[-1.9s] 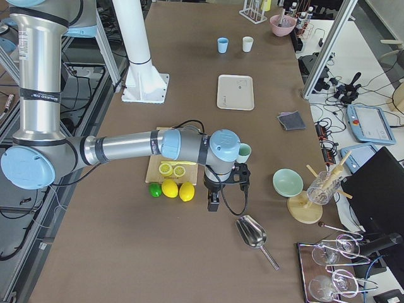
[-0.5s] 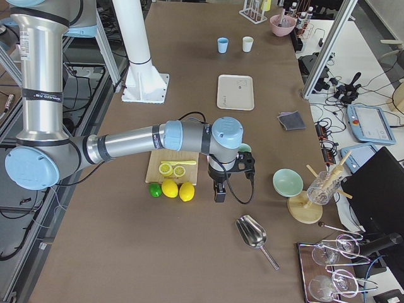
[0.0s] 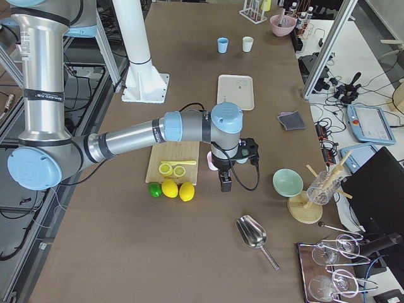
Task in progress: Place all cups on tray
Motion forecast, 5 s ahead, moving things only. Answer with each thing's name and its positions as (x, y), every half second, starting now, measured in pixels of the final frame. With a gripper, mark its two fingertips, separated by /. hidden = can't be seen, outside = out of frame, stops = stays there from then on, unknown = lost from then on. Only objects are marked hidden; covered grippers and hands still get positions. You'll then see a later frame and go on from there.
cream white cup: (247, 44) (247, 44) (247, 44) (247, 44) (247, 44) (247, 44) (247, 44) (247, 48) (247, 58) (246, 69) (246, 75)
robot's left gripper: outside outside outside outside/(248, 1) (252, 17)/(251, 22) (252, 30)/(250, 34) (248, 39)/(247, 42) (249, 42)/(248, 42) (251, 51)/(251, 51) (248, 67)/(248, 67) (247, 70)/(246, 72)
robot's right gripper: (220, 168)/(224, 190) (232, 167)/(237, 189) (236, 168)/(243, 189) (247, 153)/(251, 173) (249, 137)/(250, 155) stops

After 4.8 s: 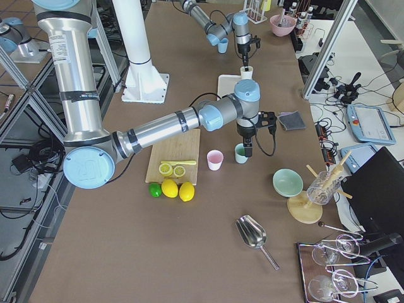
blue cup: (222, 45) (222, 45) (222, 45) (222, 45) (222, 45) (222, 45) (222, 45) (222, 46) (221, 54) (220, 62) (220, 69)
robot's left gripper: (247, 70)/(247, 70) (246, 69)/(245, 73) (247, 52)/(246, 59) (241, 32)/(238, 38) (233, 29)/(229, 35) (229, 30)/(225, 36) (228, 33)/(223, 39) (225, 39)/(224, 40) (227, 42)/(227, 42) (223, 54)/(223, 54) (222, 64)/(222, 64)

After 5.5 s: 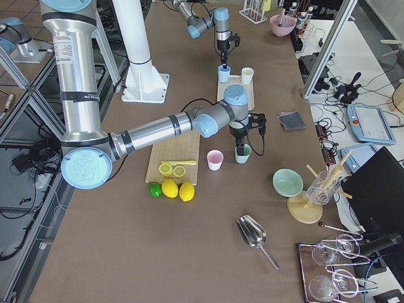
green cup: (242, 153) (242, 153) (242, 153) (242, 153) (242, 153) (242, 153) (243, 149) (246, 133) (248, 118) (246, 109) (245, 100)
robot's left gripper: (225, 68)/(225, 68) (227, 67)/(227, 68) (228, 66)/(227, 68) (235, 56)/(234, 61) (246, 36)/(242, 42) (247, 33)/(244, 39) stops
robot's right gripper: (241, 138)/(241, 154) (241, 138)/(241, 154) (241, 138)/(241, 155) (243, 136)/(243, 153) (246, 141)/(247, 155) (243, 150)/(244, 160) (241, 156)/(241, 158) (246, 143)/(246, 144) (247, 113)/(247, 114) (245, 99)/(245, 99) (243, 97)/(242, 99)

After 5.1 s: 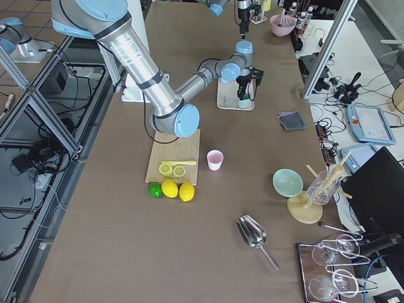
pink cup: (215, 160) (215, 160) (215, 160) (215, 160) (215, 159) (218, 154) (220, 149) (223, 120) (227, 92) (225, 93) (224, 94)
robot's right gripper: (243, 95)/(242, 99) (247, 91)/(244, 103) (231, 120)/(231, 134) (217, 148)/(219, 164) (216, 161)/(219, 176) (217, 166)/(218, 169) (222, 152)/(222, 153) (230, 116)/(230, 117) (226, 91)/(226, 92) stops

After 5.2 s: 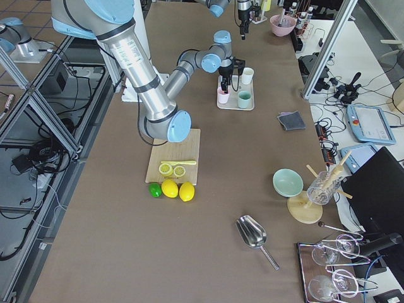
robot's left gripper: (247, 33)/(244, 39) (250, 22)/(247, 28) outside/(244, 3) outside outside stops
robot's right gripper: (228, 86)/(226, 93) (245, 91)/(243, 104) (251, 128)/(254, 143) (231, 170)/(233, 189) (222, 178)/(222, 198) (222, 174)/(222, 194) (217, 182)/(216, 202) (213, 190)/(212, 210) stops

